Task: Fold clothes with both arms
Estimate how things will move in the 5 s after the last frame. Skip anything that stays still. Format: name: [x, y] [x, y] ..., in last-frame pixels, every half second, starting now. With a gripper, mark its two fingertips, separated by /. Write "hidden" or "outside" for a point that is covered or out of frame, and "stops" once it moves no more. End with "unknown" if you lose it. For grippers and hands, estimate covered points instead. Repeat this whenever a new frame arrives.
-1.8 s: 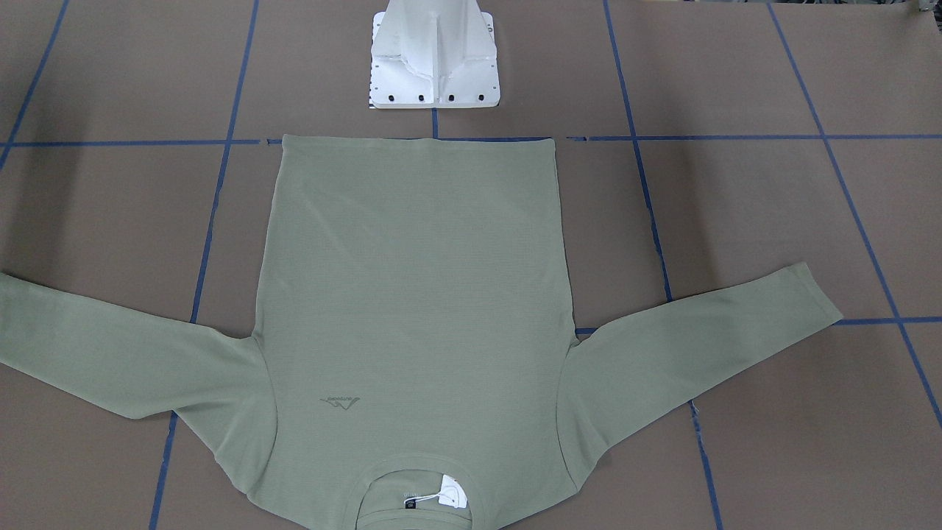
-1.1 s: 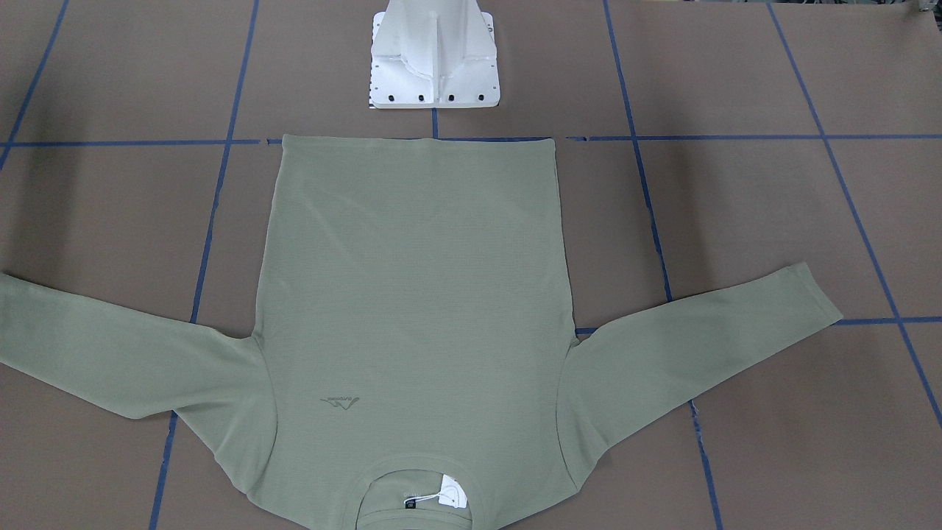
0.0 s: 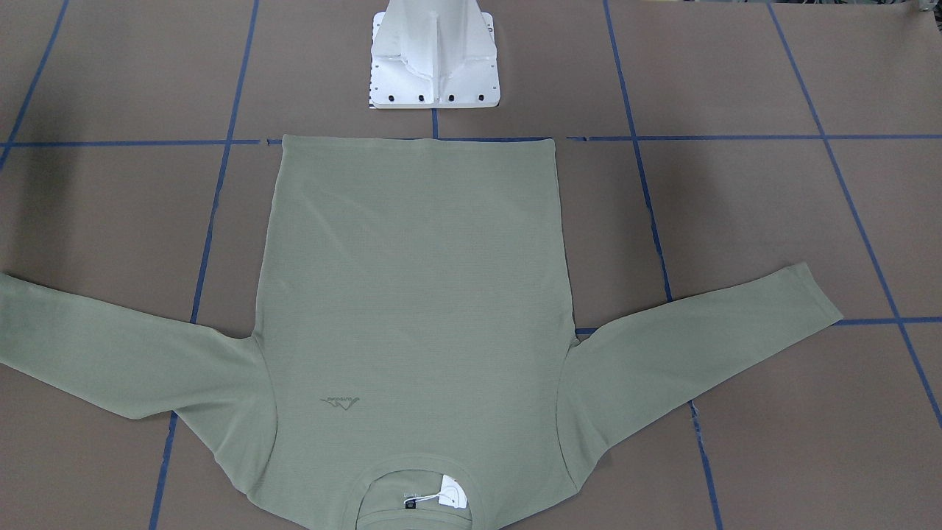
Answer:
robot's right gripper: outside outside outside outside outside outside [5, 299]/outside [6, 296]/outside [3, 296]/outside outside outside

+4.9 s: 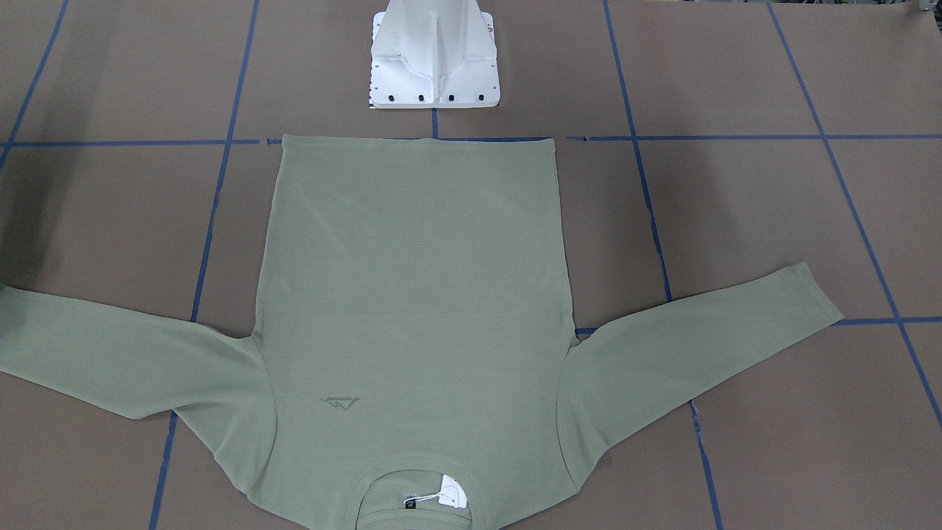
green long-sleeved shirt: [411, 349] [418, 349] [425, 349] [434, 349] [446, 348] [456, 347] stops
robot's left gripper: outside outside outside outside outside outside outside outside outside outside [915, 272]/[861, 271]
robot's right gripper: outside outside [42, 317]/[39, 318] [235, 323]/[233, 324] [415, 289]/[412, 290] [465, 281]/[463, 282] [496, 279]/[494, 280] [527, 267]/[516, 273] [563, 251]/[519, 272] [535, 254]/[480, 270] [392, 265]/[327, 269]

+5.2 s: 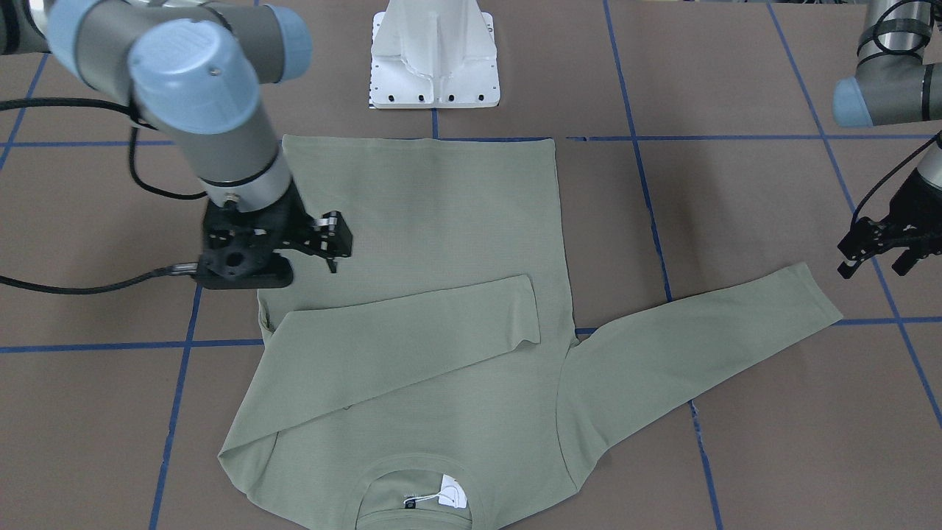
robot's left gripper: [894, 274]/[843, 276] [857, 269]/[813, 276] [849, 287]/[805, 295] [850, 292]/[806, 300] [844, 291]/[800, 299] [844, 290]/[800, 298] [841, 290]/[801, 298] [835, 292]/[804, 300] [830, 292]/[799, 299] [821, 294]/[802, 299] [809, 295]/[806, 296]
robot's right gripper: [328, 266]/[259, 268] [214, 237]/[139, 240] [204, 228]/[130, 231] stops

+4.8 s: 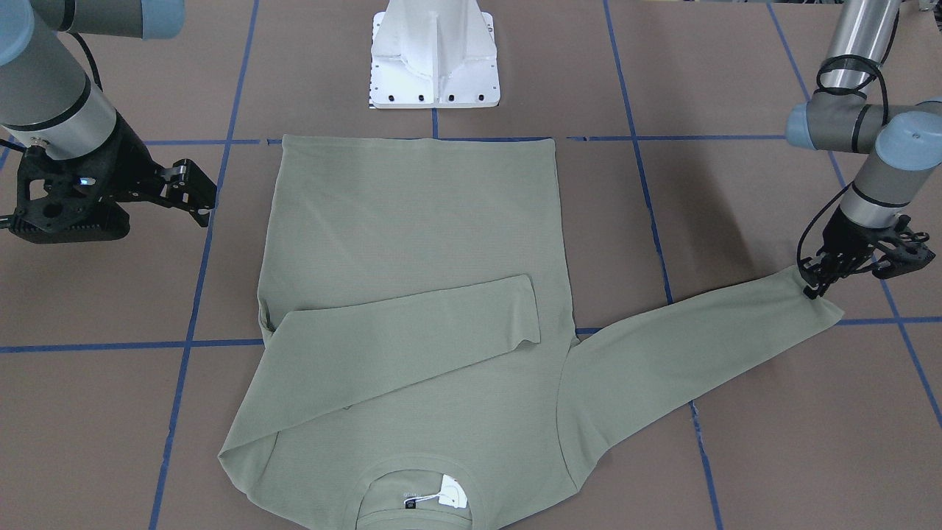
green long-sleeved shirt: [458, 347] [453, 349] [445, 349] [434, 349] [423, 347] [417, 345] stops
robot's left gripper: [814, 296]/[807, 298] [792, 289]/[791, 290] [732, 306]/[730, 306] [651, 319]/[649, 319] [484, 317]/[481, 317] [363, 274]/[360, 274] [331, 267]/[328, 268] [315, 266]/[312, 266] [299, 242]/[271, 241] [349, 252]/[292, 250] [442, 250]/[387, 245]
robot's right gripper: [204, 221]/[130, 225] [196, 218]/[122, 221] [169, 208]/[96, 209] [109, 209]/[35, 207] [55, 207]/outside [51, 209]/outside [52, 210]/outside [52, 211]/outside [53, 211]/outside [59, 212]/outside [113, 213]/[42, 216]

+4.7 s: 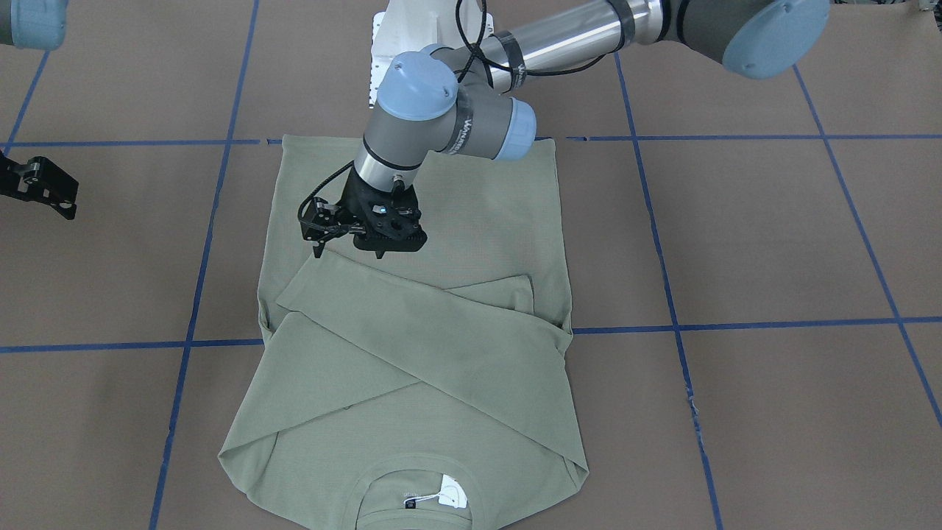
robot's left gripper: [371, 255]/[315, 253] [484, 248]/[429, 241] [588, 228]/[533, 216] [621, 218]/[567, 206] [621, 213]/[566, 201] [620, 212]/[565, 200] [618, 211]/[564, 198] [616, 210]/[561, 197] [614, 210]/[560, 197] [608, 202]/[557, 193] [557, 158]/[512, 157]
robot's right gripper: [68, 214]/outside [145, 209]/[78, 211] [264, 173]/[207, 174] [317, 144]/[269, 142] [309, 142]/[264, 140] [309, 144]/[266, 142] [305, 147]/[270, 145] [302, 146]/[277, 145] [292, 145]/[290, 145] [299, 136]/[297, 136] [302, 132]/[300, 132]

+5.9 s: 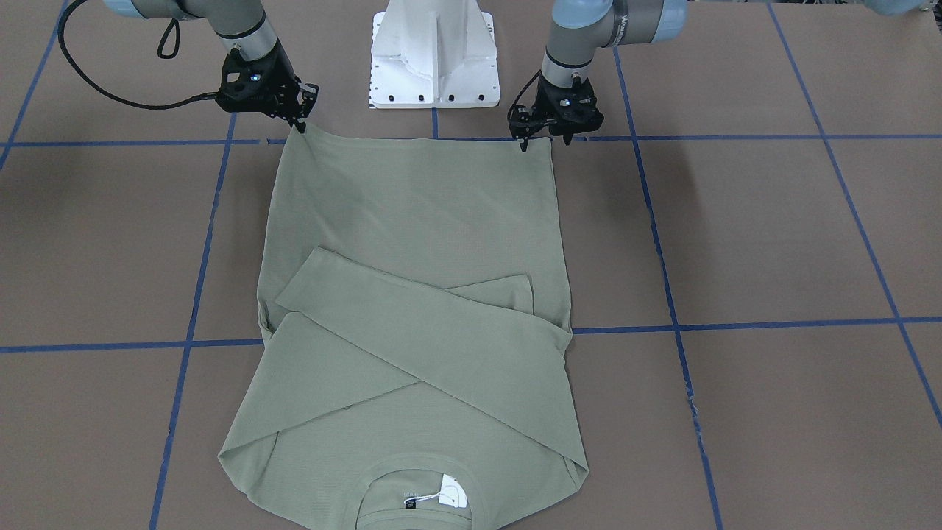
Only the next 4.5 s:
green long-sleeved shirt: [412, 342] [412, 342] [412, 342] [412, 342] [412, 342] [410, 338] [408, 305] [409, 271] [413, 255] [415, 279]
robot's left gripper: [564, 145]/[523, 150] [564, 144]/[527, 150] [558, 145]/[528, 150] [556, 145]/[529, 149] [546, 147]/[536, 149] [534, 137]/[532, 138] [526, 106]/[524, 107] [527, 42]/[524, 42] [522, 39]/[520, 39] [549, 101]/[546, 102]
robot's right gripper: [301, 132]/[299, 132] [301, 132]/[299, 132] [300, 133]/[298, 133] [300, 133]/[297, 133] [299, 133]/[297, 133] [294, 133]/[291, 133] [274, 112]/[272, 112] [269, 66]/[267, 66] [273, 75]/[271, 75] [275, 142]/[272, 142]

